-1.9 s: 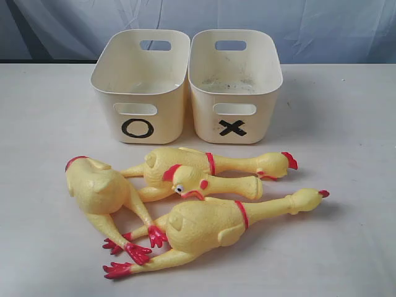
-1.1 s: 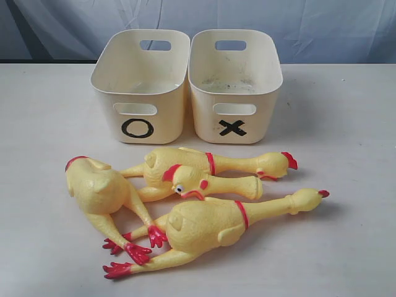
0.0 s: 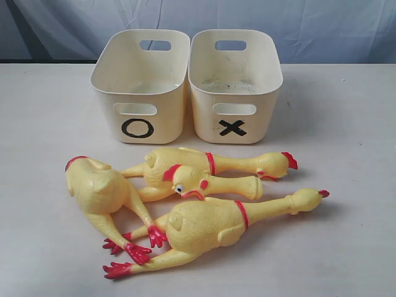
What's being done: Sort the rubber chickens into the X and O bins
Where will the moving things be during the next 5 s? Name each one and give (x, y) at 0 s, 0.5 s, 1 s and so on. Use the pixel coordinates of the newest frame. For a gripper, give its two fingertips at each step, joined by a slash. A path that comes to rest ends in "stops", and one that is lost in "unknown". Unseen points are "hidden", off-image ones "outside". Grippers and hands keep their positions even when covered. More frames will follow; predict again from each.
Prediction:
headless rubber chicken body: (106, 198) (106, 198) (106, 198) (106, 198) (116, 184) (167, 117) (217, 49) (255, 15) (255, 61) (255, 88) (255, 88)
robot's right gripper: outside outside (76, 147)/(76, 147) (54, 201)/(109, 153) (59, 219)/(107, 170) (0, 155)/(45, 118) (148, 33)/outside (215, 25)/outside (218, 77)/(241, 50) (227, 73)/(266, 31) (179, 178)/(199, 124)

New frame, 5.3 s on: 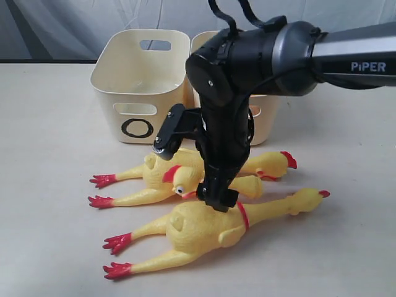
rubber chicken head and neck: (210, 184) (213, 183) (216, 190) (239, 197) (235, 133) (222, 50) (219, 45) (219, 60) (219, 68) stops
whole rubber chicken: (209, 229) (212, 231) (203, 247) (201, 254) (200, 255) (200, 255) (200, 255) (200, 255) (200, 255) (171, 212) (74, 37)
robot's right gripper: (222, 210)/(235, 155) (224, 190)/(226, 181) (225, 213)/(231, 185) (240, 220)/(242, 210) (206, 93)/(210, 83) (198, 17)/(207, 13) (218, 47)/(243, 34) (176, 168)/(176, 168) outside/(208, 231) (184, 289)/(179, 239) (0, 11)/outside

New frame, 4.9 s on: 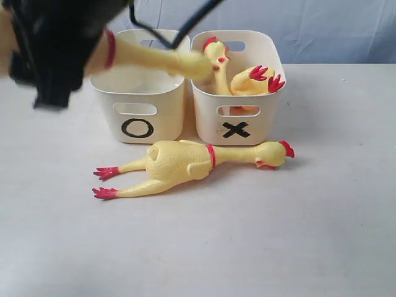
whole rubber chicken: (65, 45) (108, 7) (117, 38) (141, 38) (141, 38) (141, 38) (141, 38) (141, 38) (141, 38) (141, 40) (144, 40)
whole rubber chicken: (189, 165) (189, 165) (189, 165) (189, 165) (189, 165) (182, 175) (75, 81) (50, 7) (93, 0) hidden (106, 9)
robot's right gripper: (28, 82)/(35, 16) outside (72, 25)/(126, 16) (92, 86)/(126, 44) (161, 160)/(175, 115) (183, 204)/(192, 171) outside/(36, 135) outside outside outside outside

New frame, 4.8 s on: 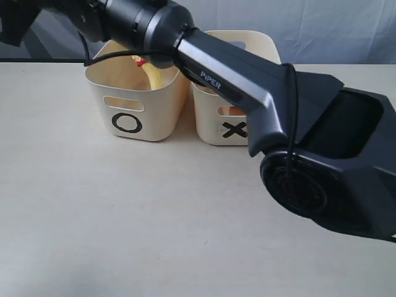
whole rubber chicken: hidden (107, 12) (110, 24) (113, 37) (115, 47) stops
robot's right gripper: outside (74, 13)/outside (90, 45)/(116, 25) (80, 84)/(80, 84) (59, 171)/(59, 171) (178, 257)/(178, 257) (335, 256)/(335, 256) outside outside outside outside

